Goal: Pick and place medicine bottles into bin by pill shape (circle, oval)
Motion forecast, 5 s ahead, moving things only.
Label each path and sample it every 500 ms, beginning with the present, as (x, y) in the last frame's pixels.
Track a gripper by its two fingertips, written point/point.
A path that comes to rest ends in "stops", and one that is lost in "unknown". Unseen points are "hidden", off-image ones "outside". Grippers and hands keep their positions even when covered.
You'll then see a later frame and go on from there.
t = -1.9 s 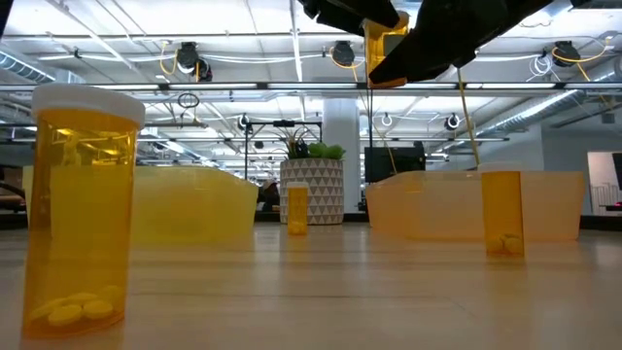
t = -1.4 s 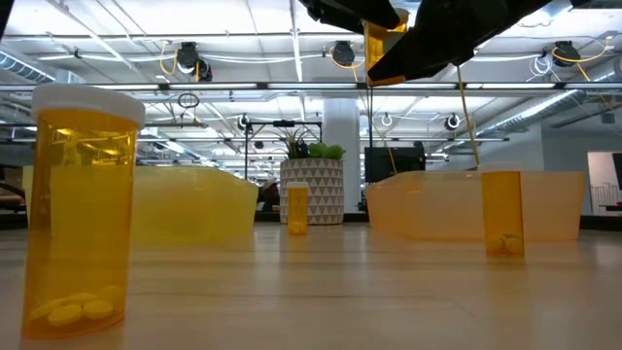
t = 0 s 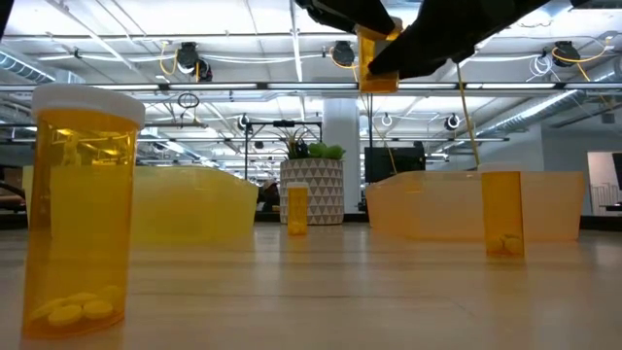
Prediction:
amber pill bottle with grey label: (379, 55) (333, 69) (214, 113) (155, 125) (117, 150) hidden hidden hidden hidden hidden hidden
robot's left gripper: (386, 38)/(392, 31) (345, 54)/(347, 48) (233, 97)/(232, 99) (164, 101)/(163, 103) (136, 148)/(138, 151) (131, 176)/(137, 180) (124, 187)/(132, 192) (127, 162)/(131, 161) (163, 82)/(167, 60) (187, 44)/(191, 27) (182, 63)/(185, 53)
robot's right gripper: (371, 70)/(368, 80) (416, 50)/(396, 71) (449, 11)/(418, 45) (448, 8)/(417, 42) (444, 2)/(414, 37) (443, 0)/(413, 36) (443, 0)/(413, 36) outside/(411, 31) (376, 2)/(375, 40) (299, 85)/(309, 105) (288, 141)/(300, 151)

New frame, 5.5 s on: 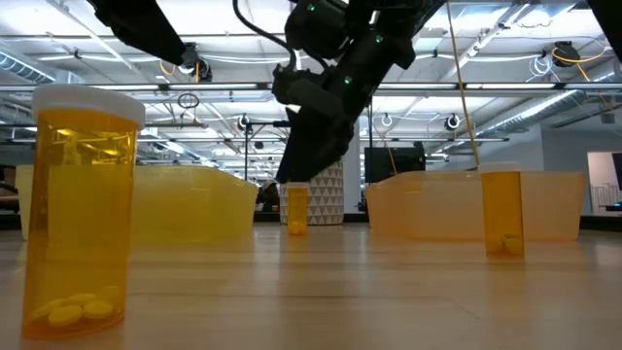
amber pill bottle with white cap: (297, 208) (297, 208) (297, 208) (314, 195) (341, 174) (368, 153) (389, 160) hidden hidden hidden hidden
robot's left gripper: (183, 63)/(186, 53) (183, 63)/(185, 53) (183, 63)/(185, 53) (183, 63)/(185, 53) (183, 63)/(186, 53) (188, 57)/(192, 45) (190, 55)/(194, 42) (195, 49)/(199, 34) stops
robot's right gripper: (284, 183)/(296, 188) (288, 193)/(299, 195) (291, 193)/(297, 195) (291, 189)/(296, 191) (311, 146)/(314, 150) (361, 113)/(363, 115) (393, 163)/(396, 163) (392, 178)/(396, 177) (401, 190)/(405, 189) (399, 169)/(407, 171) (439, 111)/(432, 126)

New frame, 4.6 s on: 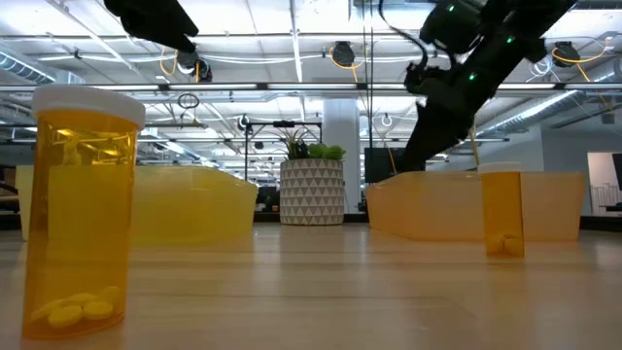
amber pill bottle with white cap: (502, 210) (502, 210) (502, 210) (502, 210) (502, 210) (501, 207) (489, 177) (458, 110) (434, 125) hidden hidden
robot's left gripper: (195, 50)/(198, 34) (195, 50)/(198, 34) (195, 50)/(199, 33) (205, 48)/(208, 28) (210, 47)/(213, 27) stops
robot's right gripper: (404, 157)/(412, 161) (450, 101)/(438, 119) (527, 92)/(488, 118) (536, 120)/(486, 145) (521, 159)/(473, 173) (510, 167)/(483, 174) (490, 134)/(470, 145) (456, 73)/(447, 85) (430, 109)/(429, 113) (426, 142)/(429, 143) (425, 168)/(430, 168)

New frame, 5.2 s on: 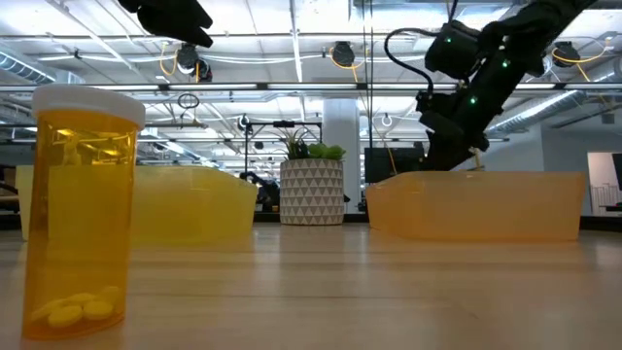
robot's left gripper: (213, 43)/(212, 25) (217, 37)/(217, 17) (217, 37)/(217, 17) (214, 34)/(206, 1) (162, 36)/outside outside outside outside outside outside outside
robot's right gripper: (424, 173)/(430, 173) (431, 189)/(437, 189) (429, 186)/(438, 187) (434, 142)/(442, 151) (444, 97)/(446, 114) (441, 69)/(441, 93) (439, 30)/(434, 60) (438, 33)/(434, 61) (435, 41)/(432, 68) (431, 50)/(429, 76) (358, 40)/(360, 67)

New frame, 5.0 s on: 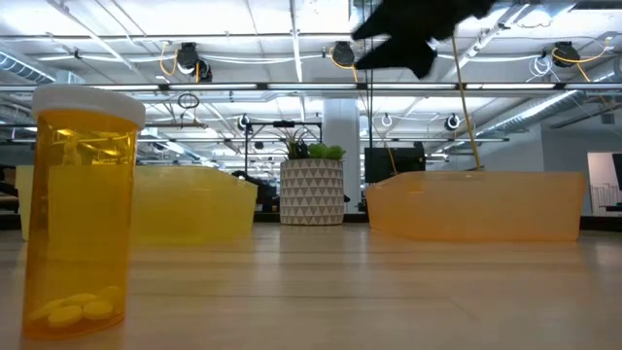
amber pill bottle with white cap: hidden (2, 120) (94, 115) (175, 108) (203, 92) (209, 89) (214, 89) (216, 85) (228, 74) (275, 74) (352, 111)
robot's left gripper: outside (11, 188)/outside (129, 140)/(108, 139) (189, 159)/(183, 158) (217, 140)/(214, 136) (228, 138)/(227, 134) (228, 137)/(228, 132) (232, 132)/(232, 125) (230, 134)/(230, 125) (221, 140)/(221, 116) (219, 142)/(218, 116)
robot's right gripper: (358, 40)/(360, 67) outside/(215, 17) outside/(175, 13) outside/(193, 38) (186, 12)/(205, 55) (201, 37)/(211, 63) (206, 47)/(213, 65) (211, 53)/(217, 70) (211, 52)/(215, 67) (282, 12)/(281, 29) (375, 43)/(374, 47)

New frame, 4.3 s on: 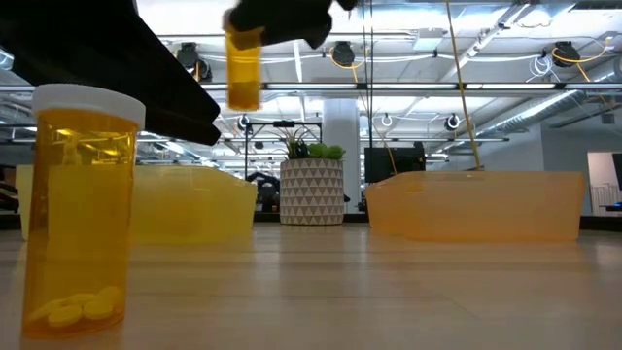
amber pill bottle with white cap: (244, 59) (321, 97) (399, 134) hidden hidden hidden hidden hidden hidden hidden hidden
amber pill bottle with white cap: (82, 209) (82, 209) (82, 209) (82, 209) (82, 209) (82, 209) (82, 209) (82, 209) (82, 209) (78, 211) (68, 209)
robot's left gripper: (221, 138)/(221, 117) (219, 142)/(218, 117) (219, 142)/(218, 117) (221, 142)/(220, 117) (221, 142)/(220, 117) (221, 142)/(220, 117) (141, 130)/(95, 93) (52, 194)/outside (95, 288)/outside (64, 293)/outside (127, 294)/outside
robot's right gripper: (234, 26)/(236, 43) (354, 33)/(353, 40) (403, 91)/(404, 93) (441, 168)/(443, 167) (451, 190)/(452, 189) (443, 178)/(446, 179) (447, 114)/(444, 125) (445, 74)/(438, 91) (436, 67)/(430, 85) (432, 57)/(425, 76) (431, 57)/(425, 75)

